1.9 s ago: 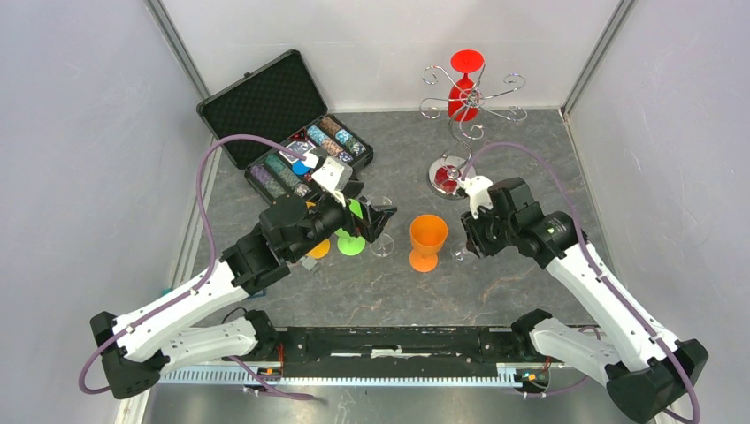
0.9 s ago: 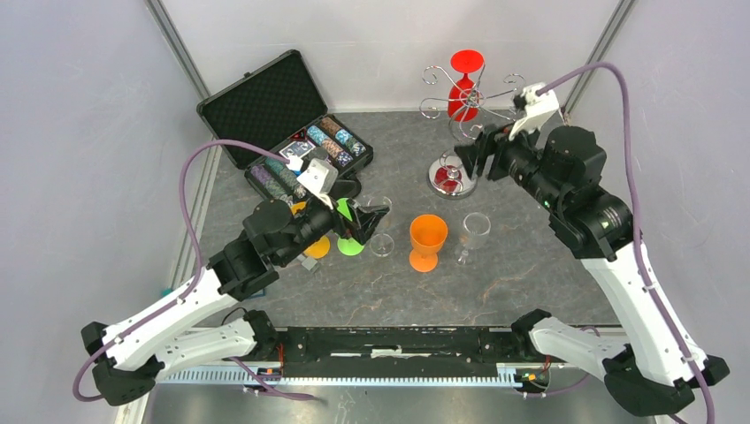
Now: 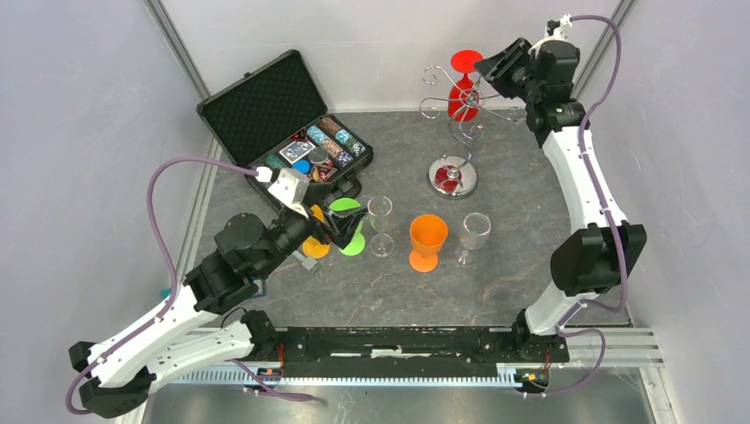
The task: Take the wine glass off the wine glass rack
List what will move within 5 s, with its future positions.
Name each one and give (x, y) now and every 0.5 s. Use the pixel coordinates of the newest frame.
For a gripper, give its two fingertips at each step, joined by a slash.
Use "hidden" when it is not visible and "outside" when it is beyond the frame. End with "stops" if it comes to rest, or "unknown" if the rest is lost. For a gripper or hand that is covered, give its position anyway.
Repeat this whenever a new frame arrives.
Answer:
red wine glass: (465, 87) (465, 87) (465, 87) (467, 88) (470, 81) (469, 79) (475, 68) (479, 72) (467, 78) (457, 61) (459, 27)
robot's right gripper: (478, 64)/(485, 71) (478, 58)/(483, 64) (479, 60)/(485, 68) (479, 58)/(482, 63) (478, 54)/(480, 58) (477, 58)/(477, 58) (485, 49)/(485, 49) (491, 53)/(491, 53) (480, 61)/(480, 61) (471, 45)/(471, 45) (477, 14)/(477, 14)

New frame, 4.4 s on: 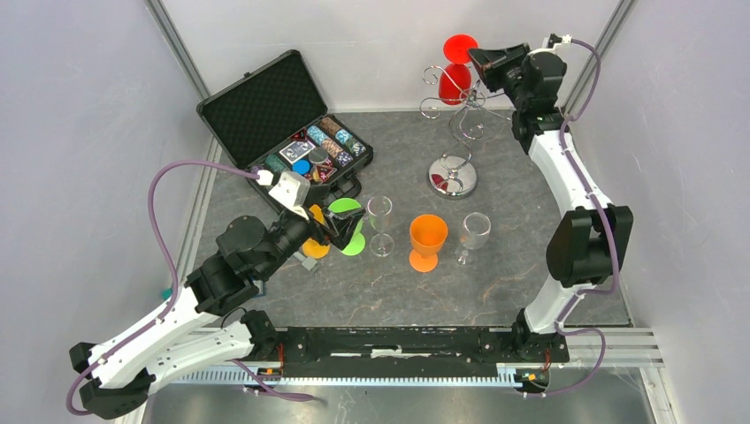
red wine glass: (457, 70) (458, 35) (477, 10) (481, 65) (473, 131) (467, 142) (458, 144) (465, 161) (497, 200) (515, 235) (514, 245)
robot's left gripper: (331, 187)/(363, 207) (330, 186)/(363, 206) (333, 187)/(366, 206) (365, 171)/(394, 187) (402, 141)/(409, 142) (423, 139)/(417, 137) (421, 142)/(420, 142) (422, 154)/(422, 154) (471, 200)/(471, 200) (515, 252)/(515, 252) (512, 258)/(512, 258)
robot's right gripper: (473, 50)/(473, 50) (471, 30)/(471, 30) outside (517, 57)/(517, 57) (512, 132)/(512, 132) (510, 142)/(510, 142) (513, 148)/(513, 148) (515, 137)/(512, 144) (612, 166)/(630, 179) (687, 218)/(701, 237) (680, 219)/(695, 239)

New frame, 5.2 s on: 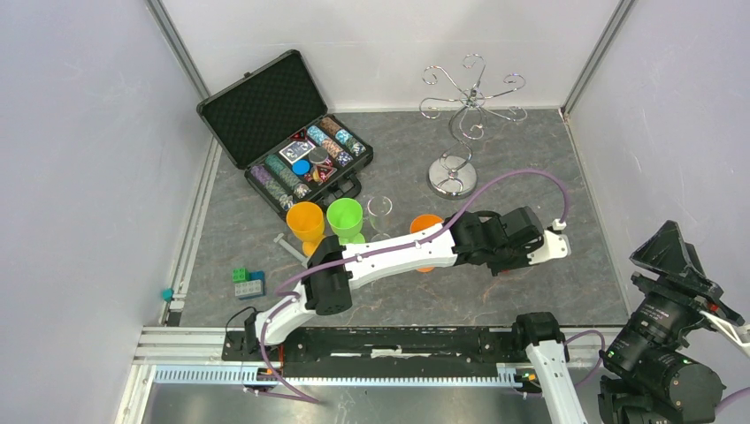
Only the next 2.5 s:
robot's left gripper: (508, 261)/(508, 261) (511, 254)/(513, 262) (512, 231)/(521, 269) (425, 186)/(457, 220) (278, 193)/(318, 209) (209, 196)/(249, 201)
robot's right gripper: (676, 218)/(690, 238) (671, 217)/(686, 236) (661, 211)/(678, 231) (642, 200)/(661, 219) (629, 196)/(657, 222) (625, 199)/(658, 230)

